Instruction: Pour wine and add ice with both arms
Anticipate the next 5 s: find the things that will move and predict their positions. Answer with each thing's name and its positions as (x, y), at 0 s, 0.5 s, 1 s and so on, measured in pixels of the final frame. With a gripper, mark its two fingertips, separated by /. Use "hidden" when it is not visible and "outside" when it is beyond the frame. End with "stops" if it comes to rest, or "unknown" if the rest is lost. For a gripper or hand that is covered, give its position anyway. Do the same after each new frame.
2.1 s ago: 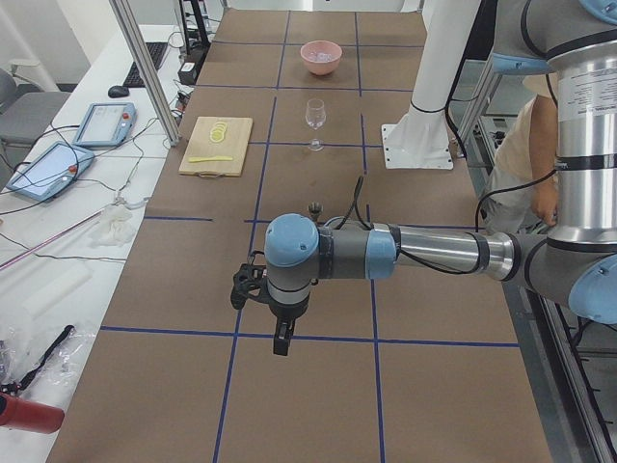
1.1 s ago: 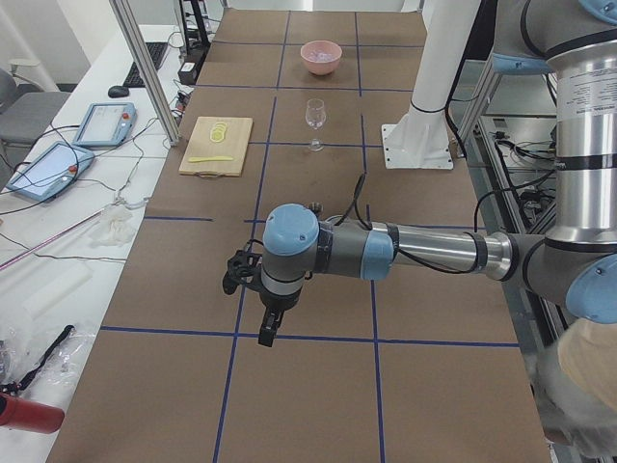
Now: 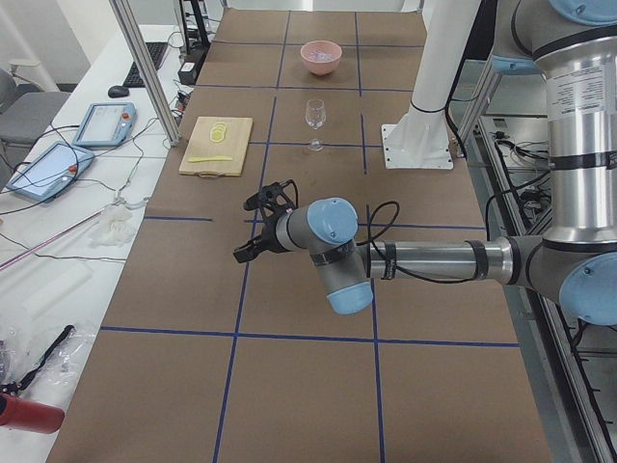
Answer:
red bottle: (29, 415) (29, 415) (29, 415) (29, 415) (29, 415) (12, 434) hidden hidden hidden hidden hidden
robot's left gripper: (237, 255)/(265, 236) (256, 218)/(277, 198) (275, 212)/(289, 191) (297, 209)/(307, 190) (308, 212)/(316, 193) (309, 221)/(317, 203) (308, 225)/(315, 208) (307, 225)/(313, 211) (307, 225)/(312, 211) (307, 224)/(311, 214) (307, 214)/(309, 209)

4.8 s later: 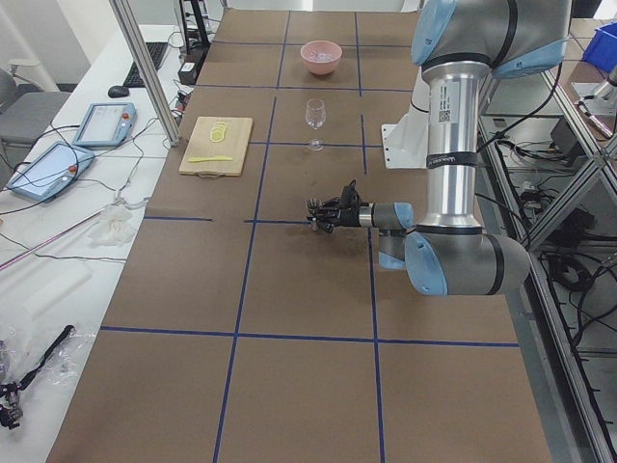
steel jigger: (313, 214) (310, 198) (306, 182) (302, 167) (300, 143) (299, 123) (301, 111) (306, 108) (311, 107) stops
robot's left gripper: (307, 218)/(309, 213) (306, 210)/(308, 205) (302, 188)/(305, 184) (294, 170)/(298, 167) (293, 143)/(296, 141) (293, 122)/(296, 121) (293, 113)/(296, 113) (305, 111)/(308, 113) stops

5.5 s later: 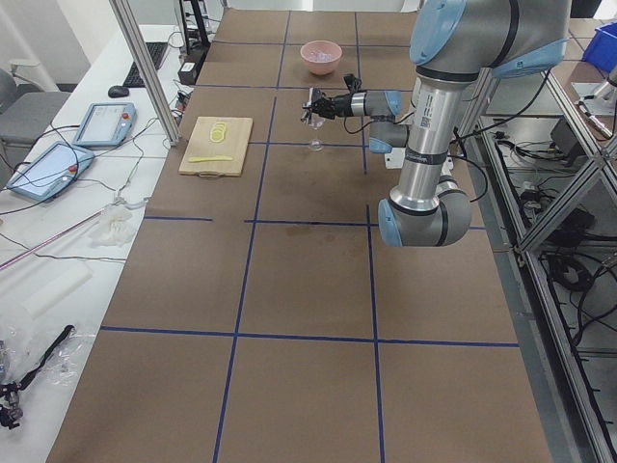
steel jigger: (309, 106) (310, 111) (309, 110) (308, 107) (307, 102) (307, 106) (307, 131) (309, 155) (312, 178) (310, 193) (308, 208)
robot's left gripper: (303, 108)/(305, 111) (303, 113)/(305, 117) (303, 110)/(305, 115) (303, 105)/(305, 111) (302, 100)/(304, 105) (298, 105)/(300, 109) (299, 135)/(301, 138) (303, 170)/(306, 169) (304, 182)/(308, 179) (308, 200)/(311, 195) (303, 213)/(305, 208)

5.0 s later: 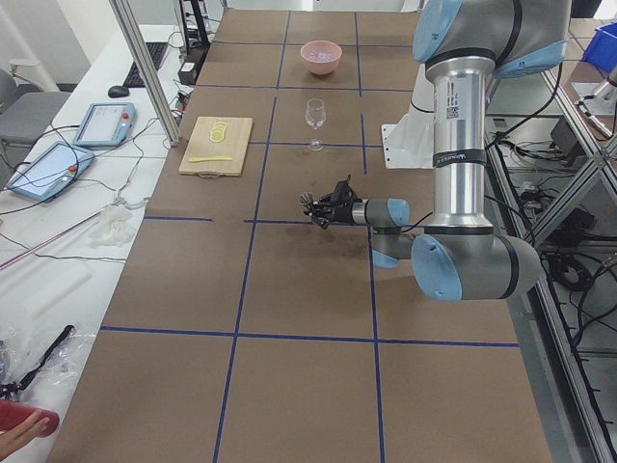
steel jigger: (308, 207) (304, 211) (299, 214) (299, 216) (300, 217) (300, 218) (301, 219) stops
robot's left gripper: (304, 212)/(306, 208) (294, 218)/(296, 213) (293, 220)/(295, 215) (293, 222)/(295, 218) (293, 221)/(294, 217) (293, 222)/(295, 218) (294, 223)/(296, 218) (293, 227)/(297, 216) (292, 227)/(297, 215) (292, 225)/(299, 205) (290, 218)/(297, 197)

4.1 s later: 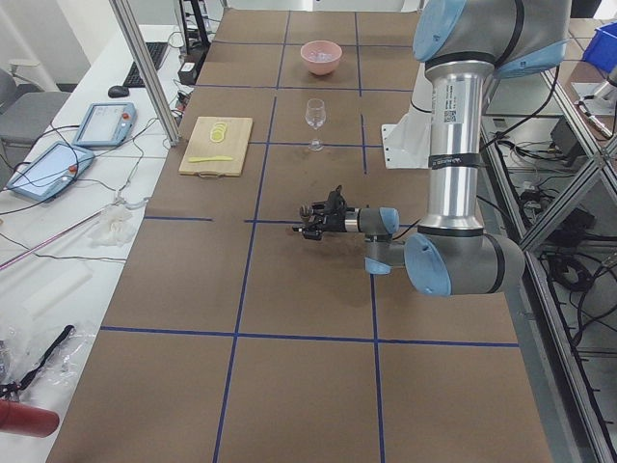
robot's left gripper: (293, 226)/(297, 214) (292, 222)/(298, 202) (289, 215)/(296, 194) (266, 211)/(278, 192) (227, 228)/(245, 212) (194, 253)/(217, 235) (221, 316)/(234, 286) (265, 325)/(272, 292) (271, 319)/(278, 286) (267, 316)/(275, 283) (265, 315)/(273, 282)
robot's right gripper: (318, 4)/outside (318, 4)/outside (318, 4)/outside (318, 4)/outside (319, 4)/outside (319, 4)/outside (319, 4)/outside (319, 4)/outside (317, 10)/(314, 6) (314, 26)/(313, 21) (313, 46)/(313, 40)

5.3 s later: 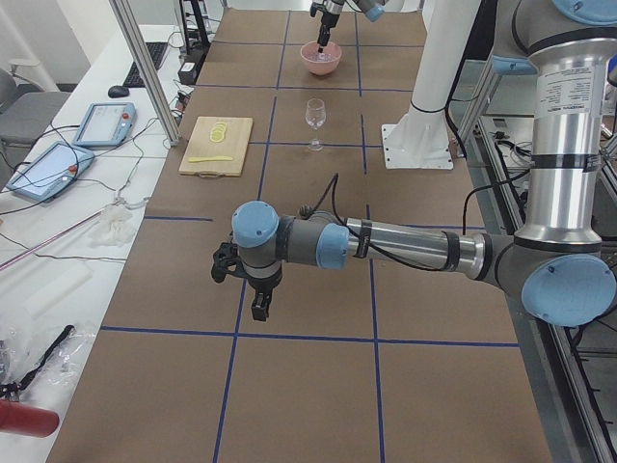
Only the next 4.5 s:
clear ice cube: (323, 57) (323, 57) (323, 57) (323, 57) (323, 57) (323, 57) (323, 57) (323, 56) (322, 52) (314, 45)

